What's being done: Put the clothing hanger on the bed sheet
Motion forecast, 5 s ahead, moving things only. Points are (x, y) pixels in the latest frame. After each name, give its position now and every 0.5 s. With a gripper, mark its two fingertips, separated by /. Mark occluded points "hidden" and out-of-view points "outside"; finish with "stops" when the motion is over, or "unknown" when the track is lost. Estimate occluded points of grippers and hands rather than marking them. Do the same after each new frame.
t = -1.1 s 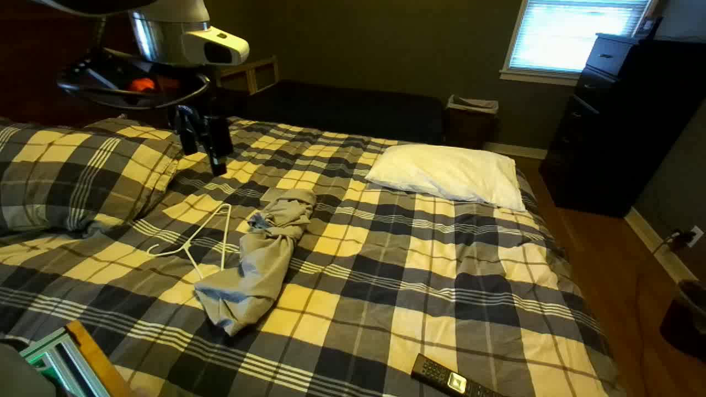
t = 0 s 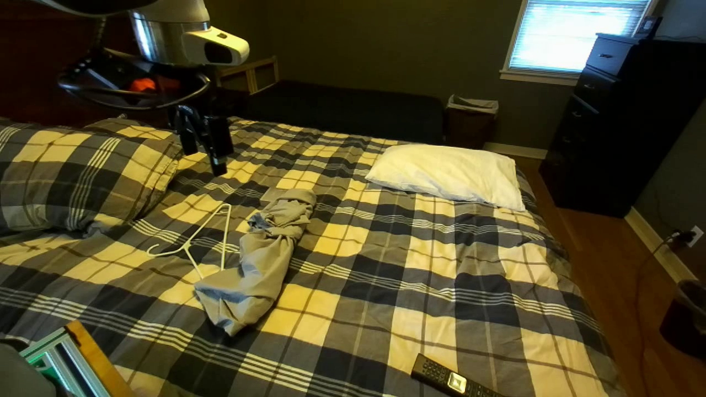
white plastic clothes hanger: (204, 245) (204, 245) (204, 245) (204, 245) (204, 245) (204, 245) (204, 245) (204, 245) (204, 244) (204, 234) (204, 224)
gripper: (222, 174)/(194, 156) (233, 197)/(201, 182) (212, 216)/(179, 206) (234, 211)/(199, 209) (230, 221)/(198, 226) (229, 220)/(199, 225) (234, 227)/(206, 233) (231, 240)/(214, 244) (231, 245)/(223, 246) (223, 241)/(221, 241) (229, 221)/(226, 221)

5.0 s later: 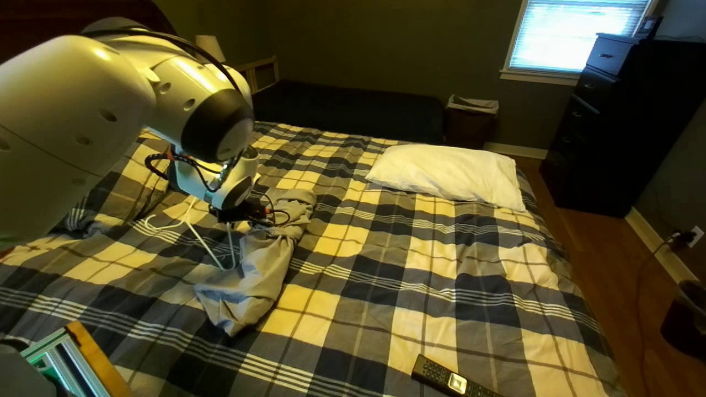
white plastic clothes hanger: (204, 224) (212, 200) (220, 176) (231, 155) (256, 159) (269, 199) (258, 231) (255, 227) (263, 221) (268, 226) (268, 232)
gripper: (229, 221)/(226, 221) (228, 196)/(225, 196) (237, 167)/(235, 167) (256, 154)/(253, 154) (277, 162)/(275, 162) (288, 214)/(285, 213) (277, 242)/(274, 242) (275, 233)/(272, 233) (285, 224)/(282, 223) (285, 240)/(283, 239) (297, 232)/(283, 227)

